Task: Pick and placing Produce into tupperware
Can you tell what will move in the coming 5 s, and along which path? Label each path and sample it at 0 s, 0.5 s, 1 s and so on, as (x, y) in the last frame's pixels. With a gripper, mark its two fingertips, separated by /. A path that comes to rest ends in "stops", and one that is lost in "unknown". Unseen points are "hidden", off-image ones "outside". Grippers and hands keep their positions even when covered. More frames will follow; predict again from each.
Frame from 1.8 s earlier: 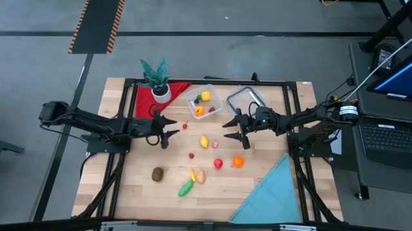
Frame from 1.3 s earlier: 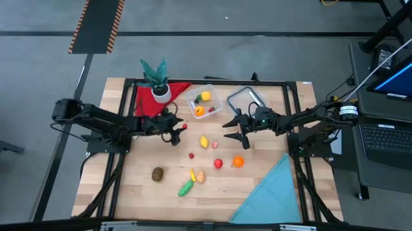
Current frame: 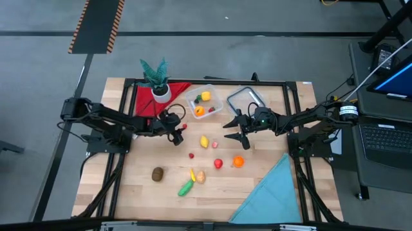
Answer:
red toy cherry: (185, 126) (185, 126) (185, 126) (185, 126) (184, 125) (183, 123) (182, 120) (177, 119) (181, 125) stops
robot's left gripper: (182, 122)/(185, 129) (184, 125)/(187, 131) (184, 124)/(188, 130) (184, 122)/(188, 128) (184, 123)/(186, 127) (184, 124)/(186, 126) (184, 119)/(185, 122) (179, 118)/(180, 121) (184, 125)/(185, 128) stops

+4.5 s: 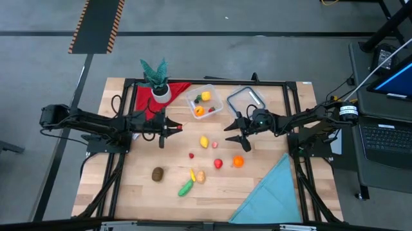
red toy cherry: (180, 127) (179, 126) (180, 119) (190, 114) (200, 107) (203, 105) (203, 105) (206, 108) stops
robot's left gripper: (183, 126)/(183, 129) (183, 125)/(183, 128) (182, 118)/(183, 121) (192, 112)/(194, 115) (202, 107)/(204, 109) (205, 103)/(207, 106) (204, 103)/(205, 106) (205, 100)/(207, 105) (206, 102)/(208, 107) (194, 115)/(196, 122) (187, 121)/(188, 127)

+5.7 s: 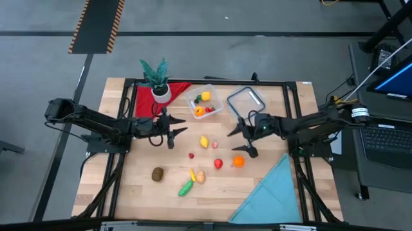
robot's right gripper: (232, 151)/(228, 138) (241, 163)/(236, 149) (241, 170)/(239, 155) (241, 170)/(238, 155) (241, 170)/(239, 155) (238, 172)/(237, 158) (236, 169)/(236, 155) (241, 171)/(241, 158) (242, 169)/(243, 156) stops

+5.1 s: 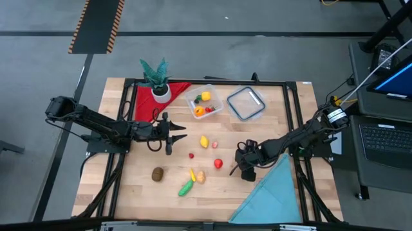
toy orange: hidden (237, 146) (233, 137) (233, 135) (229, 128) (223, 119) (215, 107) (211, 97) (209, 93) (207, 94) (207, 97)
robot's right gripper: (241, 167)/(242, 157) (235, 156)/(237, 146) (230, 141)/(232, 132) (230, 141)/(229, 131) (229, 137)/(230, 127) (227, 128)/(228, 118) (212, 112)/(214, 103) (206, 101)/(209, 93) (206, 97)/(209, 89) (206, 98)/(209, 90) (205, 102)/(208, 94)

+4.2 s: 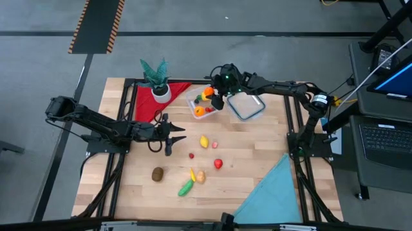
toy orange: (209, 92) (207, 96) (207, 98) (208, 100) (208, 102) stops
robot's left gripper: (186, 130)/(187, 136) (186, 130)/(187, 136) (186, 130)/(186, 136) (186, 131)/(186, 137) (185, 131)/(186, 137) (185, 131)/(186, 137) (185, 131)/(186, 137) (186, 131)/(186, 137) (186, 134)/(186, 141) (187, 139)/(187, 146) (186, 146)/(186, 154)
robot's right gripper: (207, 97)/(209, 89) (206, 101)/(208, 93) (205, 104)/(208, 97) (206, 106)/(209, 98) (207, 106)/(210, 97) (208, 111)/(210, 101) (219, 119)/(219, 108) (224, 133)/(223, 120) (225, 144)/(221, 131) stops

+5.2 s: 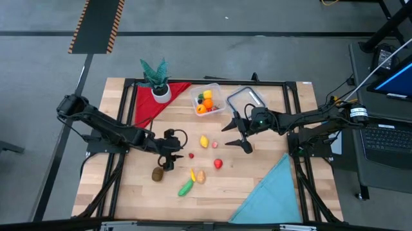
small dark red toy berry: (191, 155) (191, 155) (191, 155) (191, 155) (191, 155) (191, 155) (191, 155) (189, 149) (184, 138) (184, 135) (185, 134)
robot's left gripper: (184, 149)/(184, 156) (183, 150)/(183, 157) (187, 150)/(186, 156) (191, 152)/(190, 159) (193, 153)/(192, 159) (193, 154)/(193, 160) (193, 155)/(192, 159) (191, 150)/(191, 154) (186, 138)/(186, 141) (186, 134)/(186, 137) (187, 133)/(187, 136)

